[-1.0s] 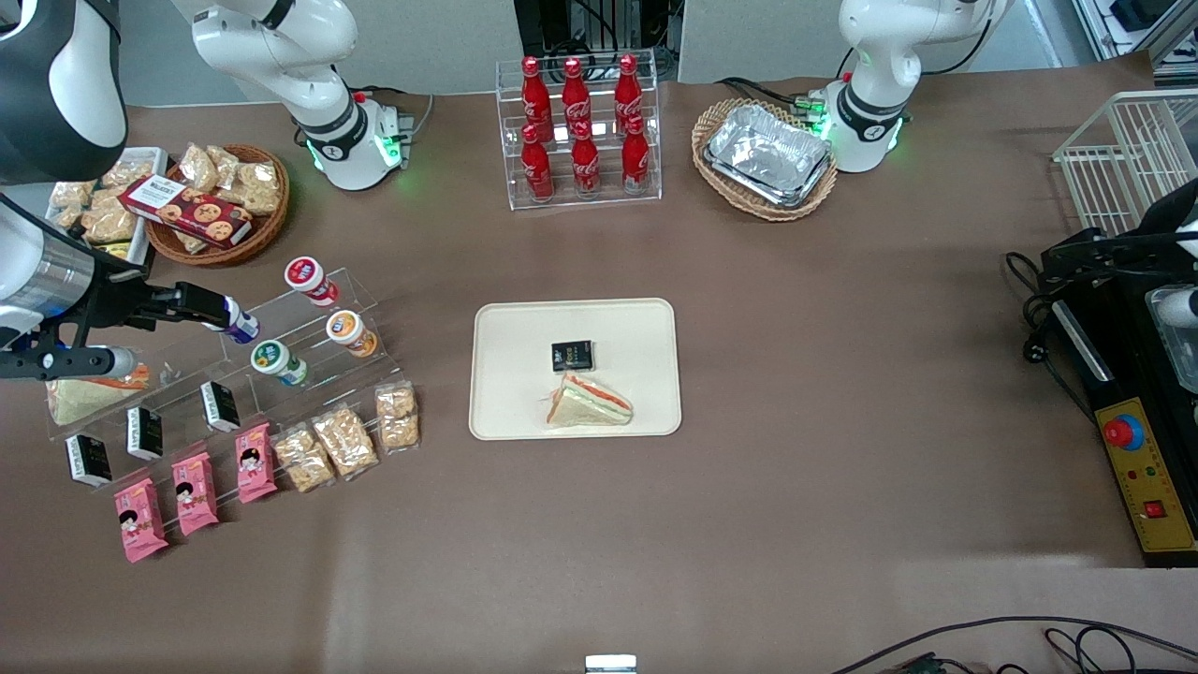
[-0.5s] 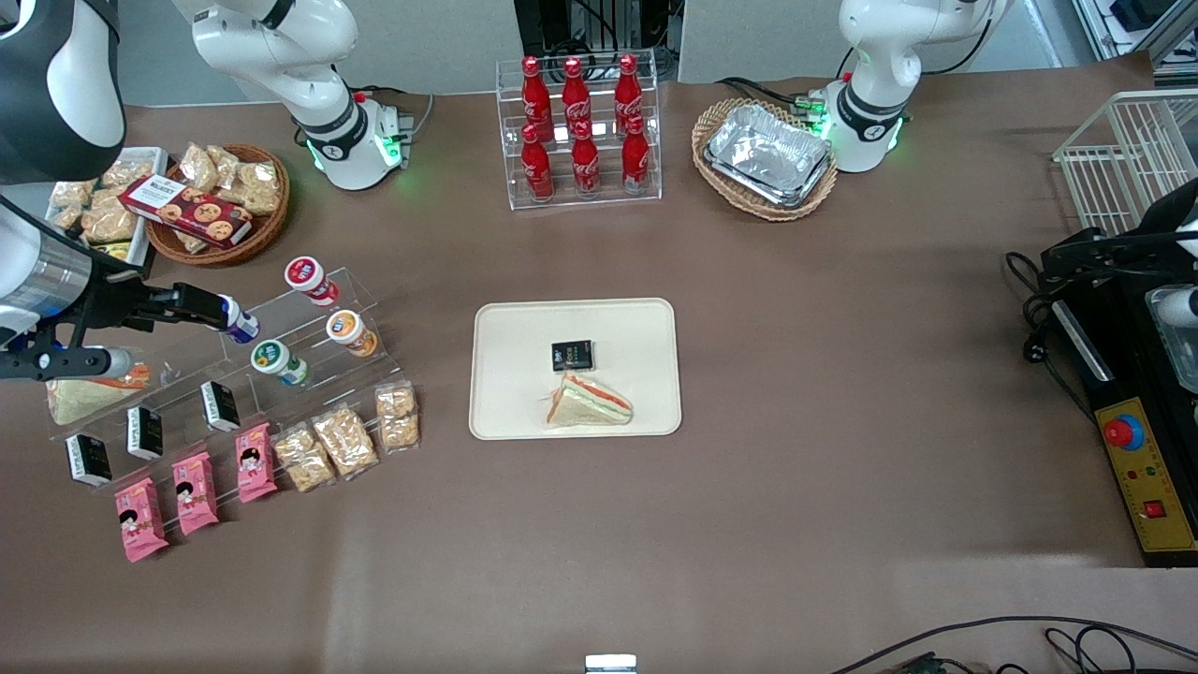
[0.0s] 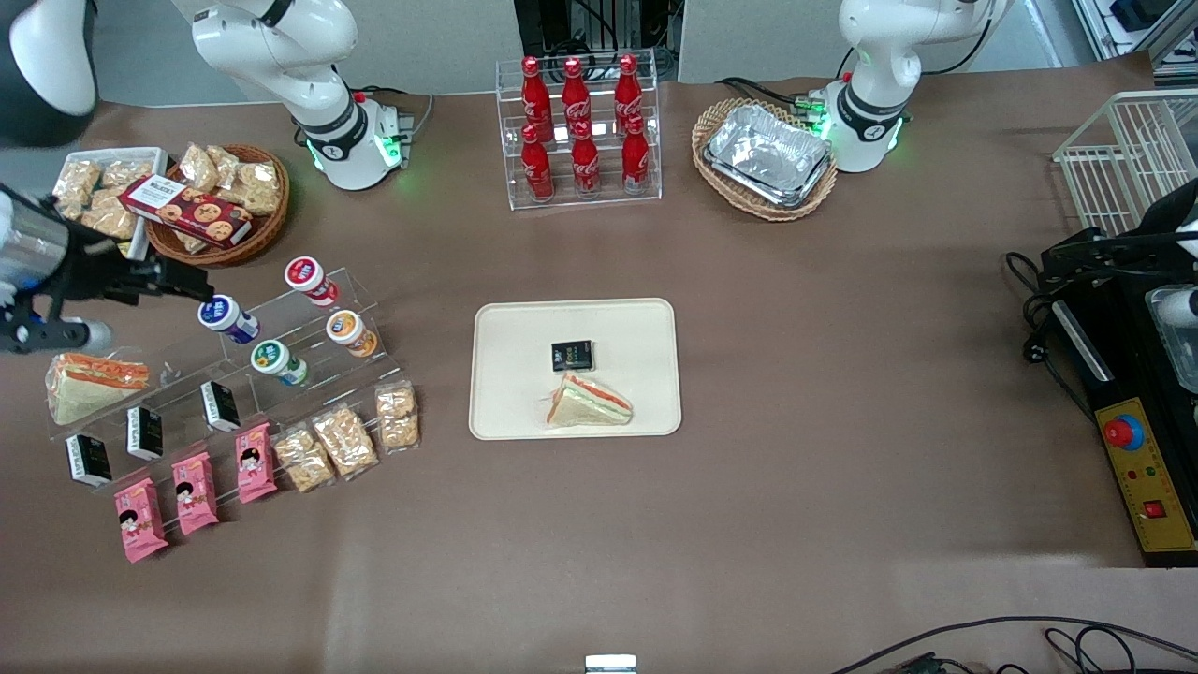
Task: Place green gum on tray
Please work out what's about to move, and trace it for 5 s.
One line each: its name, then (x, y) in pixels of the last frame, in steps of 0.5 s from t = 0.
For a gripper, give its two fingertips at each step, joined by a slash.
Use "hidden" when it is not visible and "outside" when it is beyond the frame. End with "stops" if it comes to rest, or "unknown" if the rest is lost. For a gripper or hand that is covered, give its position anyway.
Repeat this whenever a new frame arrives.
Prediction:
green-lidded gum bottle: (279, 361) (279, 361) (279, 361) (279, 361) (279, 361) (279, 361) (270, 359) (229, 348) (183, 328) (289, 315) (411, 316)
gripper: (145, 300)/(212, 297) (136, 300)/(204, 292) (163, 328)/(223, 315) (201, 345)/(256, 323) (223, 363)/(275, 341) (242, 369)/(290, 349) (256, 367)/(286, 354) (223, 361)/(255, 346) (158, 331)/(195, 313) (271, 299)/(310, 287) (411, 307)/(447, 300)

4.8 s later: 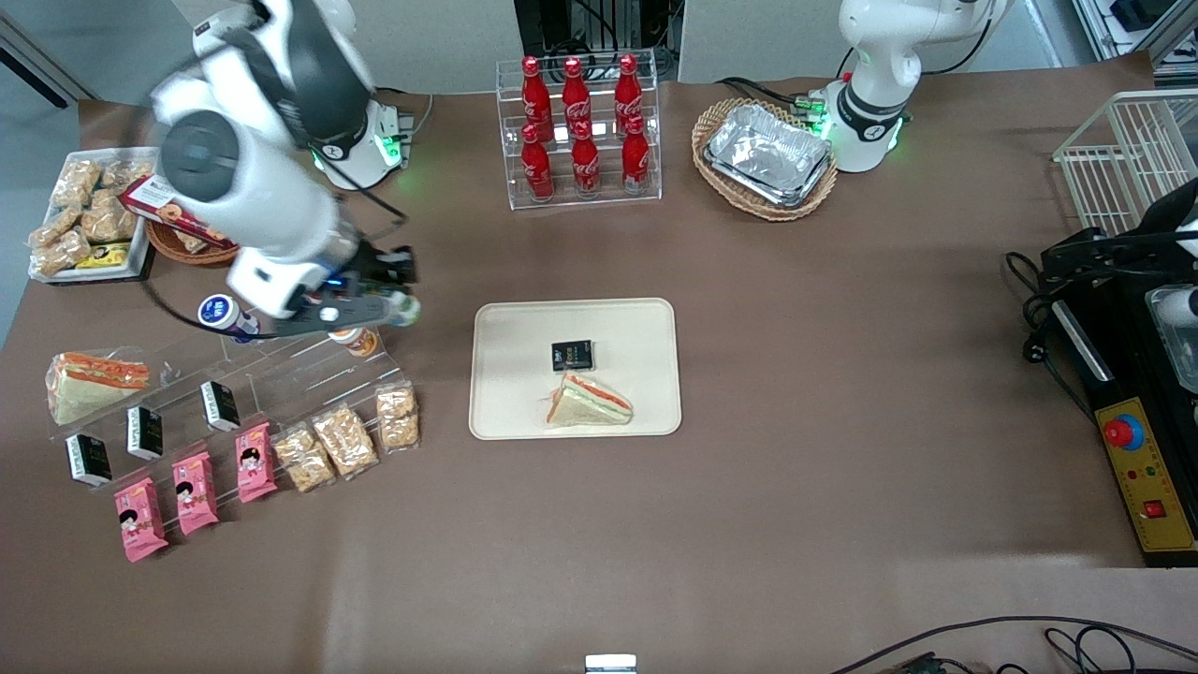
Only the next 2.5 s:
green-lidded gum bottle: (384, 309) (462, 328) hidden hidden (502, 348) (502, 348)
gripper: (370, 296)/(409, 288) (454, 322)/(486, 317) (489, 342)/(519, 337) (488, 346)/(526, 341) (439, 360)/(490, 354) (286, 340)/(343, 334)

